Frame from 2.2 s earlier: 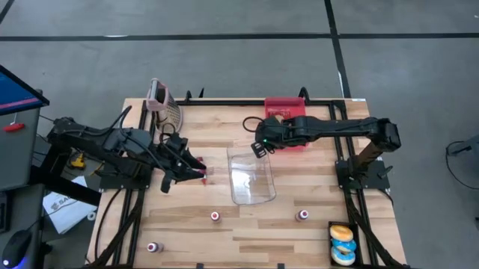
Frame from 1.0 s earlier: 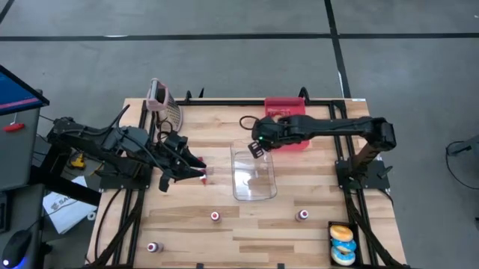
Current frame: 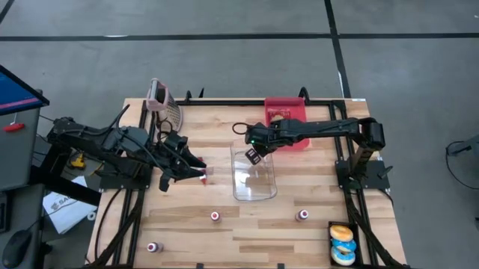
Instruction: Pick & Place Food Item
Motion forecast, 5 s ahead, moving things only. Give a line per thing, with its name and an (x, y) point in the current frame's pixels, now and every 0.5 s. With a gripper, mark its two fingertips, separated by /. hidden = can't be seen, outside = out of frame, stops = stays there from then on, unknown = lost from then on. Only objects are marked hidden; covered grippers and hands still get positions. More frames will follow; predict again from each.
robot's right gripper: (259, 149)/(261, 147) (263, 149)/(265, 147) (304, 208)/(307, 203) (305, 221)/(309, 209) (303, 220)/(309, 210) (302, 218)/(309, 209) (303, 217)/(309, 208) (305, 215)/(308, 212) (296, 196)/(299, 193) (269, 162)/(272, 159) (257, 160)/(258, 156)

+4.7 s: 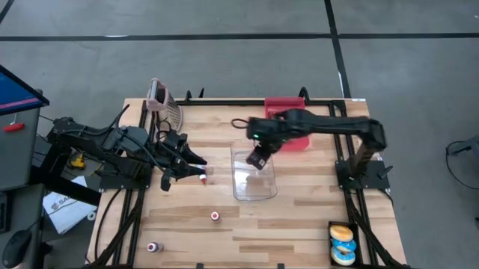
robot's left gripper: (208, 163)/(205, 171) (208, 165)/(207, 173) (209, 167)/(207, 175) (207, 172)/(205, 179) (208, 172)/(206, 179) (208, 172)/(206, 179) (208, 172)/(206, 179) (208, 171)/(206, 179) (204, 167)/(203, 175) (192, 143)/(193, 150) (191, 121)/(193, 128)
robot's right gripper: (259, 155)/(261, 152) (259, 167)/(260, 163) (263, 177)/(264, 173) (263, 180)/(264, 176) (267, 183)/(269, 179) (266, 183)/(268, 179) (263, 185)/(266, 179) (265, 182)/(268, 175) (274, 164)/(277, 157) (292, 141)/(294, 133) (307, 148)/(308, 141)

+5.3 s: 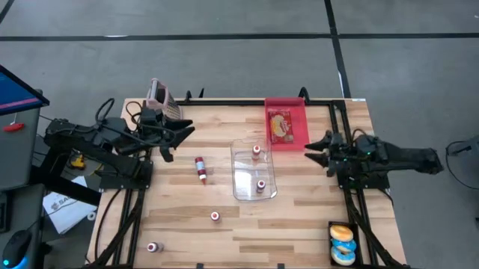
small red bottle: (216, 217) (216, 217) (216, 217) (216, 217) (216, 217) (216, 217) (216, 217) (216, 216) (216, 215) (218, 204) (227, 176)
robot's left gripper: (193, 122)/(195, 128) (196, 123)/(198, 129) (202, 129)/(205, 134) (199, 140)/(202, 146) (191, 177)/(190, 185) (202, 200)/(197, 207) (215, 211)/(208, 222) (220, 212)/(213, 222) (218, 212)/(214, 219) (219, 208)/(216, 214) (223, 171)/(222, 177)
robot's right gripper: (304, 153)/(305, 147) (305, 163)/(305, 157) (303, 169)/(302, 162) stops

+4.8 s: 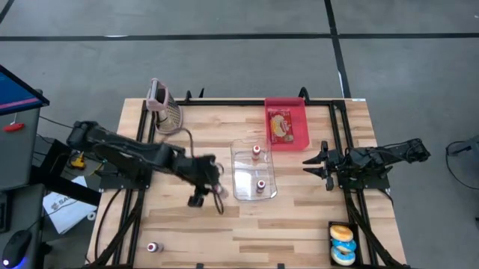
small red bottle: (221, 191) (234, 159) (240, 149) (243, 150) stops
robot's left gripper: (219, 187)/(218, 193) (236, 152)/(235, 158) (242, 147)/(241, 152) (245, 147)/(244, 152) (245, 148)/(244, 153) (245, 148)/(244, 153) (245, 149)/(244, 155) (246, 148)/(245, 155) (250, 143)/(248, 151) (223, 156)/(220, 165) (191, 177)/(191, 186)

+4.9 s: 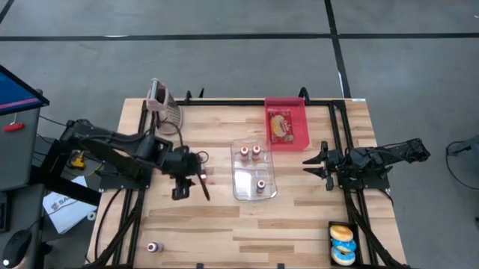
small red bottle with pale label: (201, 170) hidden hidden hidden (201, 168) hidden hidden (218, 182) hidden hidden hidden
robot's left gripper: (195, 176)/(195, 184) (198, 177)/(194, 185) (208, 174)/(202, 180) (206, 182)/(200, 188) (203, 181)/(200, 184) (204, 182)/(204, 182) (219, 177)/(219, 177) (217, 171)/(217, 171) (227, 190)/(223, 197) (229, 189)/(226, 194) (224, 189)/(221, 194)

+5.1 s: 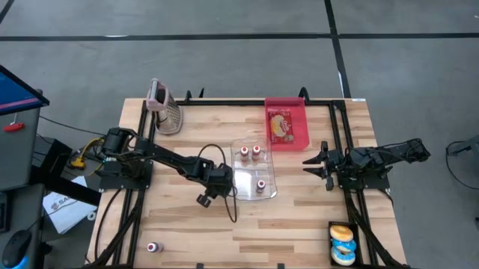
robot's left gripper: (224, 189)/(221, 194) (224, 186)/(222, 189) (224, 184)/(224, 184) (223, 179)/(223, 179) (218, 182)/(214, 188) (219, 182)/(216, 186) (219, 181)/(217, 184) (219, 183)/(217, 185) (219, 181)/(218, 182) (224, 172)/(224, 173) (230, 169)/(230, 169)

